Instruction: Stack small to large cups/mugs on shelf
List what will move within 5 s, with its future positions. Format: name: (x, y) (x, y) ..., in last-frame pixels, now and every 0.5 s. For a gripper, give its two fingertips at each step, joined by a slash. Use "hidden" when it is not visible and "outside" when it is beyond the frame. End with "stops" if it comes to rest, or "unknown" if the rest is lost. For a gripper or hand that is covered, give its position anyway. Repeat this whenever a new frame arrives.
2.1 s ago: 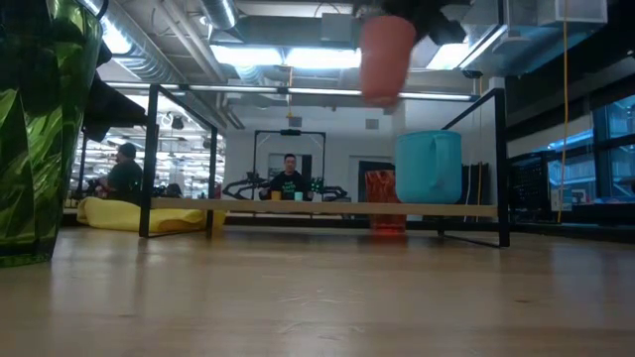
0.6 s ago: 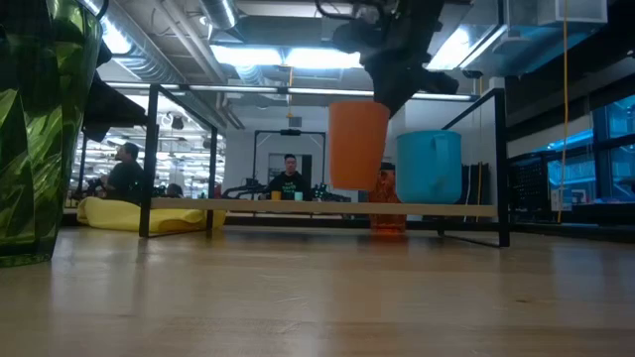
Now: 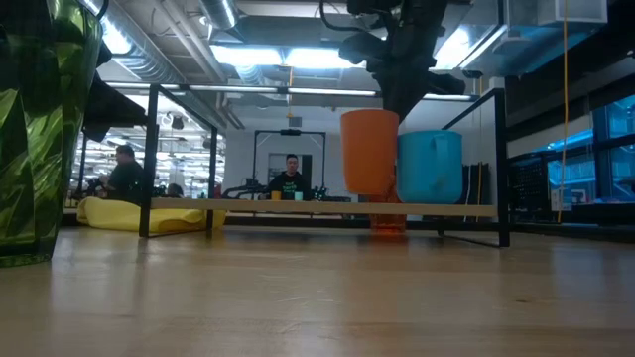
orange plastic cup: (370, 152) (362, 163) (358, 162) (358, 162) (358, 162) (365, 161) stops
robot's right gripper: (377, 134)/(378, 134) (368, 131)/(372, 132) (369, 131)/(374, 133) (319, 98)/(321, 99) (295, 130)/(296, 130) (323, 141)/(324, 141) (299, 118)/(300, 119) (328, 120)/(341, 123) (370, 142)/(383, 144) (380, 171)/(392, 173) (372, 177)/(384, 179)

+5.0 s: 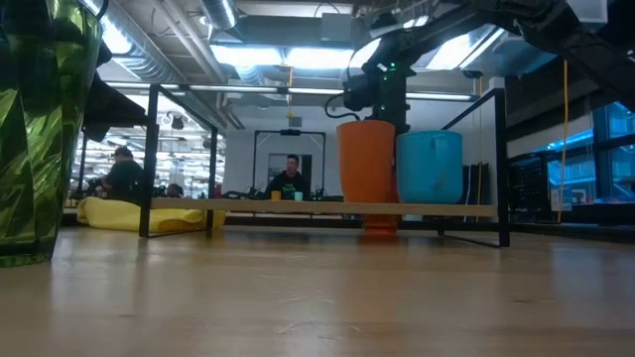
translucent red faceted cup: (380, 201) (377, 201) (377, 201) (374, 201) (355, 199) (329, 171) (304, 140) (283, 114) (292, 126) (303, 130) (303, 129)
robot's right gripper: (373, 178)/(384, 179) (370, 176)/(382, 177) (368, 182)/(375, 183) (365, 184)/(372, 185) (358, 183)/(359, 183) (324, 132)/(324, 133) (307, 111)/(308, 111) (302, 98)/(303, 98) (309, 109)/(310, 110) (319, 114)/(321, 114) (315, 113)/(316, 114)

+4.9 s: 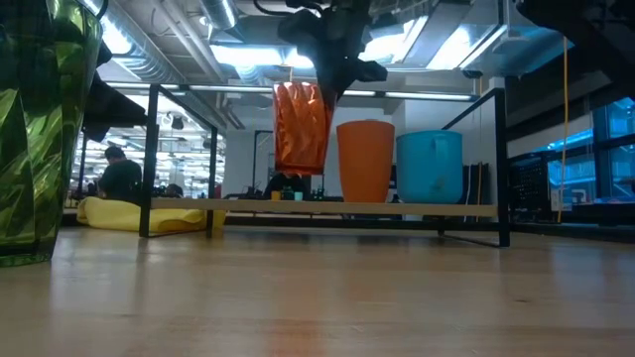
translucent red faceted cup: (303, 128) (302, 134) (302, 139) (303, 145) (305, 147) (309, 156) (301, 154) stops
robot's left gripper: (147, 121)/(144, 115) (147, 121)/(144, 115) (147, 121)/(144, 115) (147, 121)/(144, 115) (147, 121)/(144, 115) (147, 121)/(144, 115) (147, 121)/(144, 115) (147, 121)/(144, 115) (147, 121)/(144, 115) (162, 83)/(161, 74) (164, 33)/(163, 22)
robot's right gripper: (316, 113)/(318, 114) (314, 120)/(316, 121) (315, 121)/(318, 122) (310, 126)/(313, 127) (316, 126)/(318, 128) (312, 124)/(319, 128) (310, 122)/(320, 128) (302, 115)/(312, 120) outside outside outside

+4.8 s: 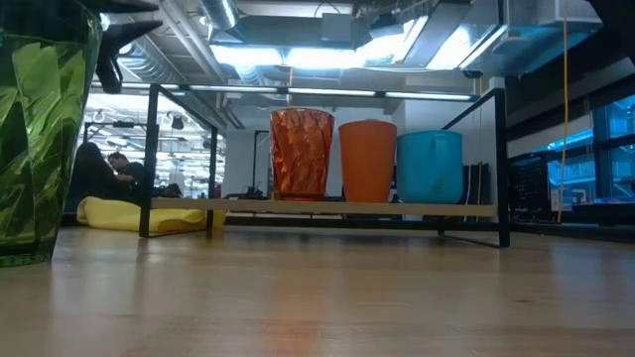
tall translucent green cup: (36, 127) (36, 127) (36, 127) (36, 127) (36, 127) (36, 127) (36, 127) (39, 128) (40, 162) (37, 198) (32, 207)
robot's left gripper: (165, 29)/(162, 17) (160, 16)/(158, 5) outside outside (121, 21)/(118, 8) outside (49, 34)/(36, 10) (39, 27)/outside (46, 65)/(34, 45) (44, 68)/(33, 47) outside
robot's right gripper: outside outside outside outside outside outside outside (334, 9)/(336, 21) (330, 3)/(332, 15) (340, 3)/(342, 16) (348, 27)/(349, 39)

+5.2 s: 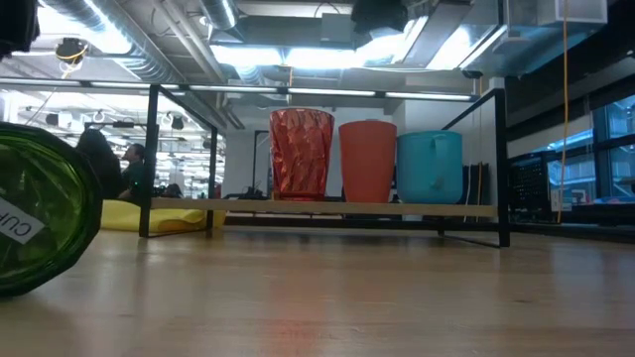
tall translucent green cup: (30, 207) (18, 205) (7, 203) (0, 200) hidden hidden (186, 23) (210, 40) (225, 75) (232, 105) (227, 128)
robot's left gripper: outside outside outside outside outside outside outside outside (209, 42)/(209, 42) (223, 61)/(223, 61) (222, 80)/(221, 80)

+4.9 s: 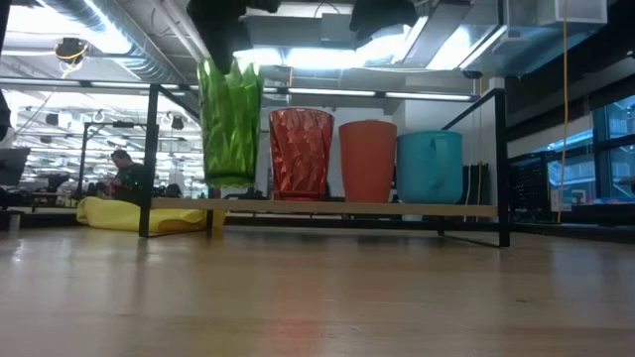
tall translucent green cup: (230, 123) (229, 136) stops
robot's left gripper: (224, 75)/(224, 75) (221, 92)/(221, 91) (221, 93)/(220, 92) (219, 87)/(218, 85) (230, 24)/(230, 21) outside outside outside outside outside outside
robot's right gripper: (345, 37)/(350, 46) (345, 37)/(350, 46) (345, 37)/(350, 46) (345, 37)/(350, 46) (343, 37)/(348, 45) (341, 22)/(345, 35) outside outside outside outside outside

